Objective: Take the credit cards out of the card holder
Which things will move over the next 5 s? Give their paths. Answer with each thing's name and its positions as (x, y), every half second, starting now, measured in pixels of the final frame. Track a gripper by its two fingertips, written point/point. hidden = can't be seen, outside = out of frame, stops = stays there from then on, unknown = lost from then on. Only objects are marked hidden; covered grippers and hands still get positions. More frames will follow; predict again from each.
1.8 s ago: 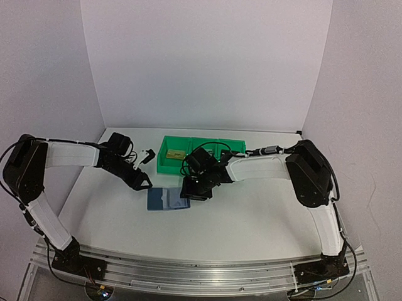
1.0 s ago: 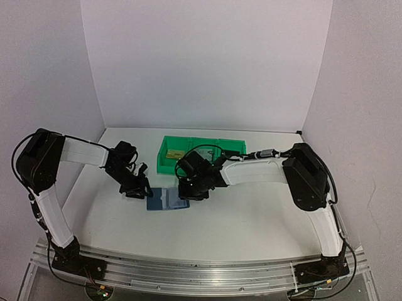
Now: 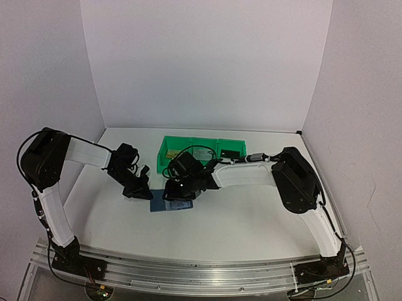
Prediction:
robot's left gripper: (151, 198)/(152, 198) (151, 198)/(151, 198) (151, 198)/(151, 198) (151, 198)/(151, 198) (151, 198)/(151, 198) (147, 196)/(151, 195) (144, 175)/(150, 173) (165, 187)/(170, 185) (168, 200)/(173, 197) (172, 196)/(175, 194) (174, 193)/(174, 193)
robot's right gripper: (164, 198)/(173, 198) (173, 192)/(184, 192) (175, 196)/(186, 196) (174, 196)/(185, 197) (166, 197)/(176, 197) (154, 198)/(165, 198) (163, 197)/(172, 197) (186, 192)/(193, 193) (185, 195)/(191, 196) stops

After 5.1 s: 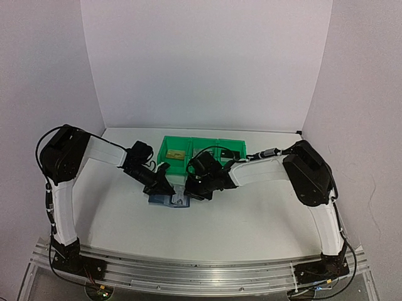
white credit card: (179, 196) (170, 193) (163, 187) (161, 174) (162, 160) (165, 157) (169, 159) (166, 161) (160, 164) (164, 163) (179, 160)
robot's left gripper: (174, 194)/(174, 194) (164, 192)/(164, 192) (154, 187)/(154, 187) (153, 176)/(153, 176) (155, 158)/(155, 158) (155, 155)/(155, 155) (144, 151)/(145, 164) (148, 154)/(148, 167) (153, 162)/(153, 163) (163, 161)/(163, 161) (202, 129)/(202, 129)
robot's right gripper: (185, 194)/(189, 196) (186, 195)/(189, 196) (185, 194)/(189, 196) (178, 185)/(193, 188) (160, 157)/(173, 162) (164, 161)/(164, 161) (173, 166)/(173, 166) (165, 167)/(165, 167) (159, 169)/(159, 169) (166, 157)/(172, 163) (248, 128)/(259, 136)

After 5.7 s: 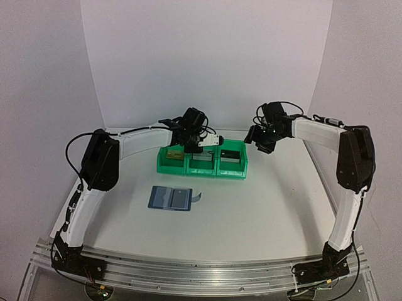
robot's left gripper: (199, 143)/(199, 143) (200, 151)/(200, 151) (200, 150)/(200, 150) (200, 149)/(200, 152) (200, 146)/(201, 159) (200, 146)/(201, 162) (197, 141)/(199, 157) (196, 141)/(199, 159) (194, 119)/(201, 138) (170, 132)/(178, 150) (163, 156)/(169, 174)
robot's right gripper: (245, 141)/(258, 148) (245, 145)/(257, 152) (240, 146)/(252, 153) (239, 147)/(251, 154) (240, 149)/(251, 156) (240, 147)/(252, 154) (241, 147)/(253, 154) (241, 147)/(252, 154) (237, 153)/(246, 157) (240, 157)/(244, 159) (242, 154)/(246, 155)

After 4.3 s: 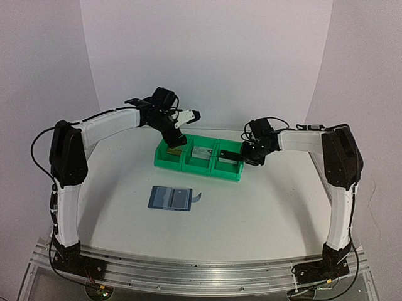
robot's left gripper: (178, 127)/(186, 144) (166, 146)/(172, 164) (160, 164)/(165, 182) (150, 182)/(154, 199) (145, 187)/(157, 193) (145, 196)/(157, 197) (149, 197)/(157, 198) (151, 200)/(159, 200) stops
robot's right gripper: (239, 159)/(245, 161) (241, 156)/(245, 157) (242, 150)/(248, 151) (220, 142)/(232, 144) (180, 191)/(188, 192) (181, 197)/(187, 198) (178, 196)/(187, 196) (179, 195)/(186, 196) (176, 196)/(184, 196) (181, 196)/(191, 196) (180, 198)/(187, 197)

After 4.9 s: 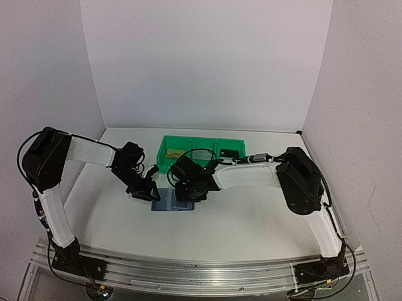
robot's left gripper: (151, 200)/(159, 200) (151, 200)/(159, 200) (151, 200)/(159, 200) (152, 200)/(159, 200) (151, 200)/(159, 200) (152, 200)/(160, 200) (151, 200)/(159, 199) (151, 191)/(159, 191) (150, 189)/(158, 188) (144, 159)/(155, 157) (163, 185)/(171, 183)
robot's right gripper: (180, 197)/(187, 197) (177, 197)/(184, 196) (172, 198)/(183, 196) (169, 200)/(181, 195) (172, 199)/(181, 194) (167, 202)/(179, 195) (163, 200)/(175, 195) (162, 198)/(174, 193) (155, 195)/(167, 191) (147, 200)/(160, 196) (184, 186)/(190, 186)

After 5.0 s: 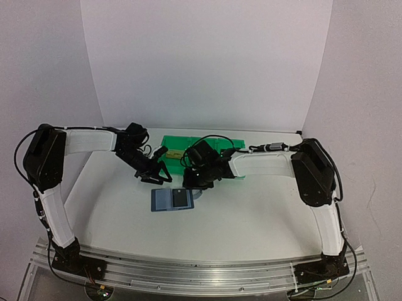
blue card holder: (173, 199) (173, 199) (171, 198) (171, 198) (170, 197) (170, 197) (168, 196) (166, 196) (165, 195) (162, 195) (160, 195)
black credit card: (180, 198) (180, 198) (178, 198) (178, 198) (178, 198) (178, 198) (176, 197) (173, 197) (171, 196) (169, 196) (167, 195)
robot's left gripper: (163, 183)/(171, 181) (168, 199)/(175, 196) (170, 198)/(177, 195) (169, 195)/(176, 193) (169, 197)/(176, 195) (172, 197)/(175, 196) (175, 197)/(176, 196) (175, 197)/(175, 197) (166, 194)/(166, 194) (162, 194)/(162, 194) (162, 195)/(163, 194)
robot's right gripper: (183, 185)/(190, 185) (185, 197)/(191, 197) (186, 198)/(191, 199) (185, 202)/(189, 204) (185, 202)/(189, 204) (185, 202)/(189, 204) (185, 203)/(189, 204) (185, 202)/(189, 204) (181, 201)/(185, 203) (180, 201)/(184, 202) (177, 198)/(184, 200)

